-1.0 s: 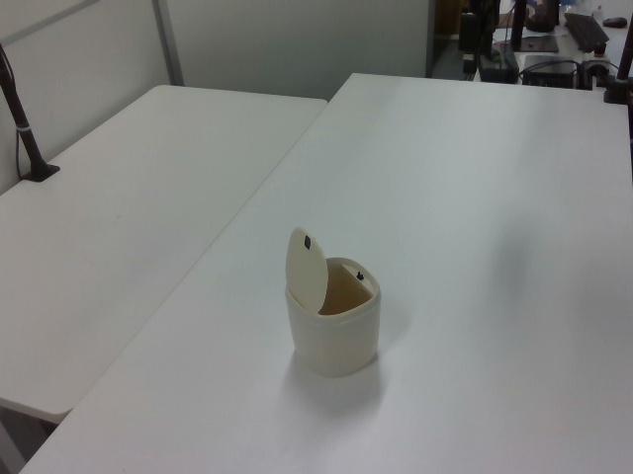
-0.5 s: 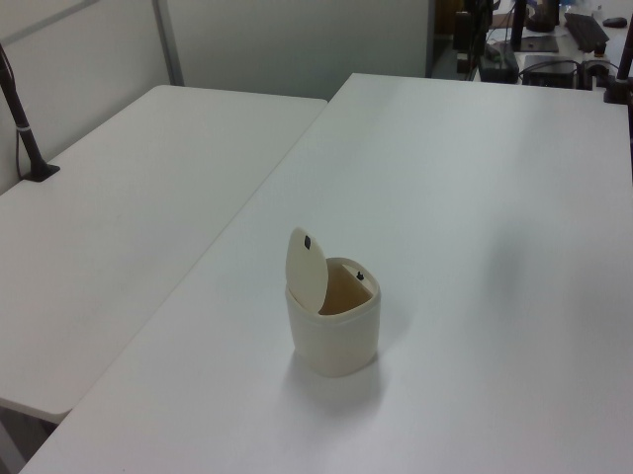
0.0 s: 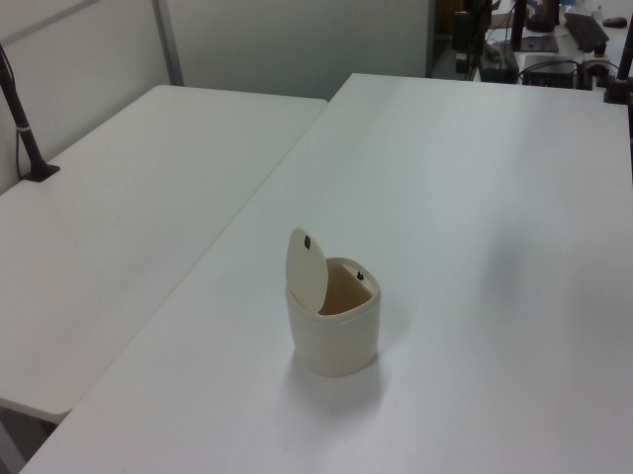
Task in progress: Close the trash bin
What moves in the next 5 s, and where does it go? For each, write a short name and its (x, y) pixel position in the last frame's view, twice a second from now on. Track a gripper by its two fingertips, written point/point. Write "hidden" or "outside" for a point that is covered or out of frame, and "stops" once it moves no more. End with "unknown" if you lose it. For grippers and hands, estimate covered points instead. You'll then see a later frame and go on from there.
cream trash bin lid: (307, 270) (307, 270) (307, 270) (307, 270) (307, 270) (307, 270) (307, 270) (307, 270) (307, 270) (309, 270) (322, 276)
gripper: (476, 56)/(463, 73) (480, 52)/(466, 69) (480, 53)/(477, 71) (477, 59)/(490, 73) (459, 93)/(485, 103) (403, 144)/(422, 156) (352, 184)/(352, 184) (309, 199)/(310, 199) (289, 232)/(290, 232) (294, 237)/(295, 238) (333, 250)/(334, 251)

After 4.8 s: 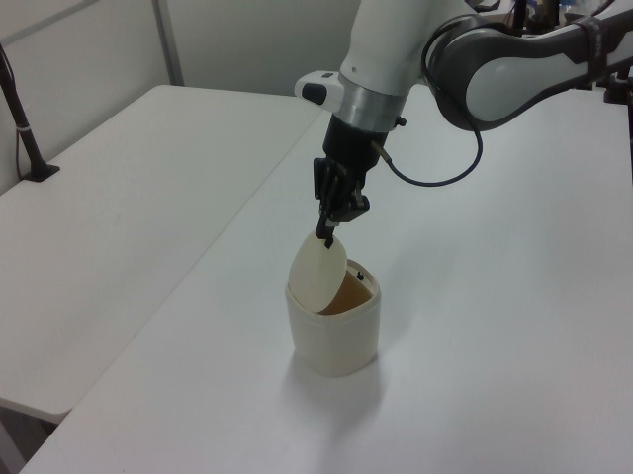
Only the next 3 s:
cream trash bin lid: (318, 272) (331, 286) stops
gripper: (323, 237)/(323, 238) (348, 274)/(348, 274) (350, 280)/(351, 280) (355, 202)/(355, 202) (419, 129)/(421, 133) (453, 96)/(444, 111) (465, 81)/(452, 95)

